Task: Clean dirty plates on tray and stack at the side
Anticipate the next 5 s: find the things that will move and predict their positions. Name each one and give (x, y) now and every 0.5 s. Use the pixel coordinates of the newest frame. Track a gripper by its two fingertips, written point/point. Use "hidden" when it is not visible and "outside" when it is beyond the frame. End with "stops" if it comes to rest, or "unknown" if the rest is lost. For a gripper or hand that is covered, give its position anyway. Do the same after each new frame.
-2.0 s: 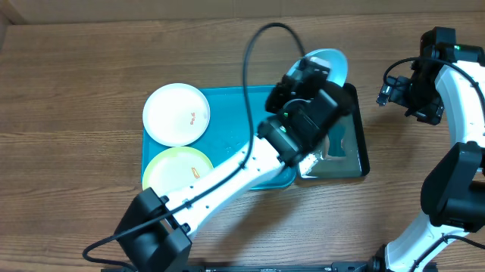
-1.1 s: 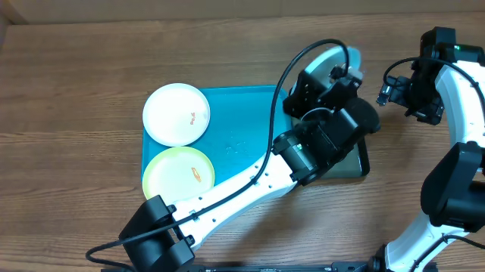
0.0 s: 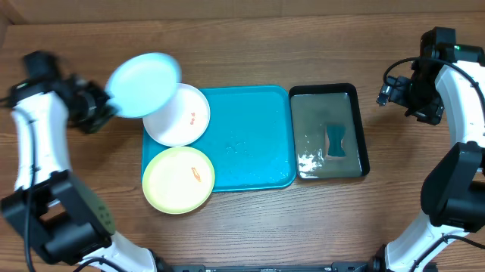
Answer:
light blue plate: (143, 85) (79, 122) (89, 133) stops
yellow plate: (178, 180) (178, 180) (178, 180) (178, 180) (178, 180) (178, 180) (178, 180) (178, 180) (178, 180) (177, 181) (189, 158)
robot's left gripper: (116, 110)/(116, 110) (51, 146)/(51, 146) (56, 161)/(65, 145) (92, 127)/(93, 126) (142, 154)/(142, 153) (125, 191)/(135, 182) (129, 203)/(137, 193) (136, 202)/(143, 195) (142, 199)/(152, 191) (146, 203)/(147, 203) (155, 176)/(155, 176)

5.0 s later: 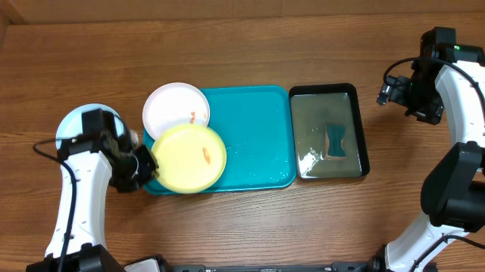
yellow plate: (189, 158) (224, 128) (231, 132) (239, 137) (247, 141) (247, 141) (247, 142) (246, 144) stops
robot's left gripper: (155, 176)/(155, 176) (186, 138)/(186, 138) (207, 144)/(207, 144) (209, 149)/(210, 149) (211, 146)/(211, 146) (211, 146)/(211, 146) (211, 148)/(211, 148) (210, 149)/(211, 149) (205, 150)/(216, 147) (203, 149)/(210, 147) (208, 153)/(208, 153)
robot's right gripper: (380, 108)/(417, 120) (380, 108)/(417, 120) (380, 108)/(417, 120) (380, 108)/(418, 119) (372, 106)/(407, 119) (343, 130)/(371, 136) (327, 148)/(345, 148) (331, 146)/(337, 146) stops

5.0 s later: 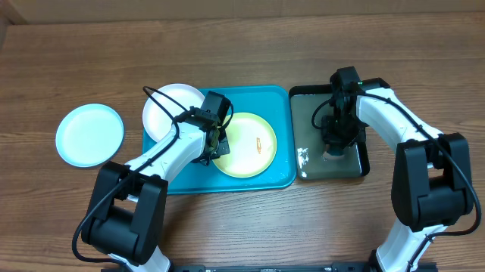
green sponge: (334, 144) (334, 142) (334, 139) (337, 136) (339, 133) (341, 131) (343, 134) (339, 116) (283, 127) (269, 137) (269, 141)
robot's left gripper: (208, 153)/(208, 153) (207, 158)/(215, 156) (211, 157)/(211, 156) (205, 159)/(218, 155) (208, 154)/(214, 153) stops
robot's right gripper: (333, 145)/(335, 145) (332, 142)/(334, 142) (333, 142)/(333, 142) (336, 133)/(336, 133) (338, 129)/(338, 129) (340, 132)/(340, 132) (342, 135)/(342, 135) (335, 118)/(335, 118) (278, 128)/(278, 128) (269, 138)/(269, 138) (270, 143)/(270, 143)

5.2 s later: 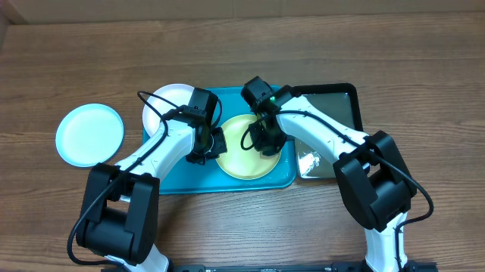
yellow plate: (248, 147) (246, 147) (246, 148) (247, 148) (247, 148) (246, 149) (242, 145) (251, 118) (275, 106) (305, 100) (322, 83)
green sponge: (269, 142) (256, 149) (259, 141) (293, 137) (330, 143) stops
robot's left gripper: (212, 154)/(212, 154) (211, 155)/(211, 155) (211, 155)/(211, 155) (211, 155)/(212, 155) (208, 157)/(214, 155) (208, 162)/(212, 161) (208, 151)/(208, 151) (202, 117)/(202, 117) (246, 108)/(246, 108) (266, 97)/(266, 97) (289, 76)/(289, 76)
robot's right gripper: (269, 145)/(269, 145) (258, 150)/(258, 150) (251, 157)/(251, 157) (314, 127)/(314, 127) (322, 144)/(337, 142) (346, 115)/(376, 120) (363, 103)/(398, 113) stops

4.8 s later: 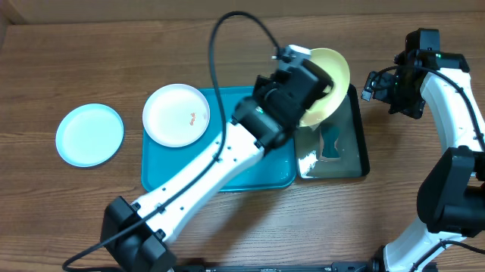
yellow plate: (319, 88) (326, 76) (325, 69) (313, 95) (247, 95) (153, 95) (84, 111) (86, 126) (88, 132) stops
robot's left gripper: (277, 82)/(277, 82) (297, 69)/(297, 69) (301, 61)/(301, 61) (279, 90)/(279, 90) (209, 98)/(209, 98) (112, 105)/(112, 105) (47, 137)/(47, 137) (55, 148)/(55, 148) (63, 142)/(77, 127) (125, 114)/(139, 107) (132, 116)/(141, 112)

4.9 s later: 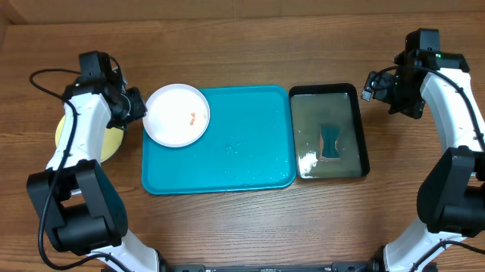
pinkish white plate: (176, 115) (176, 115) (176, 115) (176, 115) (182, 117) (203, 134) (221, 148) (223, 147) stops
robot's left gripper: (131, 115)/(141, 111) (134, 121)/(143, 117) (138, 119)/(146, 116) (140, 122)/(144, 120) (144, 129)/(144, 129) (166, 134)/(166, 134) (186, 158)/(189, 157) (187, 152)/(191, 151) (188, 158)/(190, 158) (189, 153)/(189, 153) (189, 153)/(189, 153)
robot's right gripper: (363, 100)/(398, 111) (363, 100)/(398, 111) (363, 100)/(398, 111) (363, 100)/(398, 111) (363, 100)/(398, 111) (363, 100)/(398, 111) (363, 100)/(398, 111) (363, 100)/(398, 111) (363, 100)/(398, 111) (355, 106)/(387, 117) (337, 134)/(361, 140)

